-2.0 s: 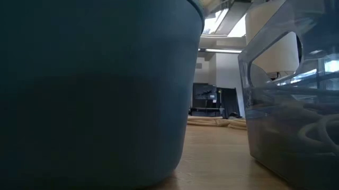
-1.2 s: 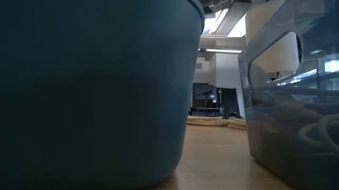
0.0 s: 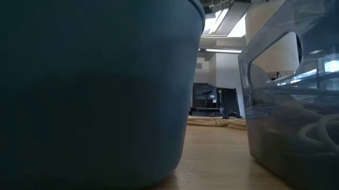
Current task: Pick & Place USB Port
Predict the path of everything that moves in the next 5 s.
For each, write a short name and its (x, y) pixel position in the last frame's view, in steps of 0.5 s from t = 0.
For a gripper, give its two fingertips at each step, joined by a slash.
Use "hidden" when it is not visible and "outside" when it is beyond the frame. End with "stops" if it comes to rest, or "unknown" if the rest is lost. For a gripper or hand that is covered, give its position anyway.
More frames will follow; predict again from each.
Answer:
left gripper: outside outside (69, 69)/(95, 69) outside outside outside (98, 13)/(114, 13) (79, 74)/(109, 74) (78, 93)/(105, 93) (80, 100)/(100, 100) (85, 100)/(95, 100)

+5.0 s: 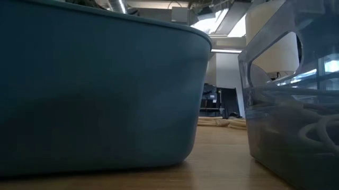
teal plastic bin: (96, 90) (96, 90) (96, 90) (96, 90) (93, 90) (75, 92) (66, 92) (73, 91) (78, 90) stops
coiled cream HDMI cable: hidden hidden (114, 6) hidden (96, 2) hidden hidden hidden (109, 25) (109, 27) (109, 29)
left gripper: (85, 100)/(95, 100) outside outside outside outside outside (60, 85)/(75, 85) (67, 60)/(87, 60) (77, 35)/(103, 35) (90, 57)/(115, 57) (103, 79)/(127, 79)

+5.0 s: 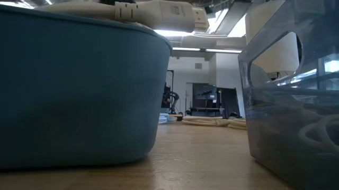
teal plastic bin: (78, 90) (78, 90) (78, 90) (78, 90) (78, 90) (78, 90) (78, 90) (78, 90) (78, 90) (75, 93) (73, 96)
coiled cream HDMI cable: (109, 29) (109, 29) (109, 29) (109, 29) (109, 29) (109, 29) (109, 29) (109, 29) (108, 30) (105, 39) (104, 50)
coiled light blue cable: (151, 119) (151, 119) (151, 119) (151, 113) (151, 105) (153, 89) hidden hidden hidden (29, 23) (25, 29)
left gripper: (103, 79)/(127, 79) (119, 98)/(138, 98) (132, 114)/(144, 114) (136, 111)/(146, 111) (138, 103)/(146, 103) (138, 85)/(146, 85) outside outside outside (13, 30)/(28, 30) (16, 37)/(32, 37)

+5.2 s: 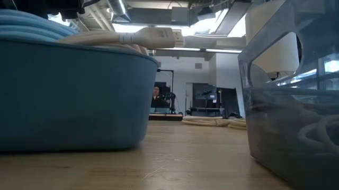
teal plastic bin: (73, 96) (73, 96) (73, 96) (73, 96) (73, 96) (73, 96) (76, 98) (89, 101) (105, 104) (115, 105) (122, 106)
coiled cream HDMI cable: (105, 52) (105, 53) (107, 54) (109, 55) (110, 56) (110, 56) (117, 59) (131, 67) (145, 74) (153, 78) (157, 80)
coiled light blue cable: (26, 31) (50, 12) (48, 71) (46, 130) (45, 154) (45, 154) (45, 154) (45, 154) (46, 154) (50, 154) (53, 154)
left gripper: (19, 37)/(34, 37) (53, 14)/(66, 12) (56, 13)/(74, 11) (60, 12)/(82, 10) outside outside (8, 74)/(29, 55) (7, 85)/(40, 73) (10, 101)/(59, 96) (32, 103)/(75, 98) (44, 108)/(83, 101)

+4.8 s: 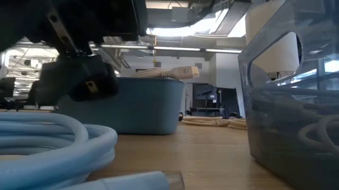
coiled light blue cable: (53, 154) (52, 154) (51, 154) hidden hidden (133, 31) (136, 48) (126, 64) (128, 73) (132, 78) (132, 78)
left gripper: (45, 105)/(85, 99) (43, 113)/(81, 103) (40, 122)/(78, 107) outside outside (126, 32)/(137, 33) (139, 58)/(147, 61) (128, 77)/(137, 79) (123, 82)/(136, 83) (125, 76)/(142, 76) (135, 62)/(149, 60)

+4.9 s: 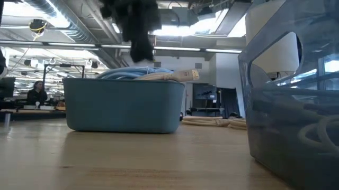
right gripper: outside outside outside outside outside outside outside (276, 84)/(299, 84) (272, 95)/(295, 95) (268, 116)/(288, 116) (269, 121)/(283, 121)

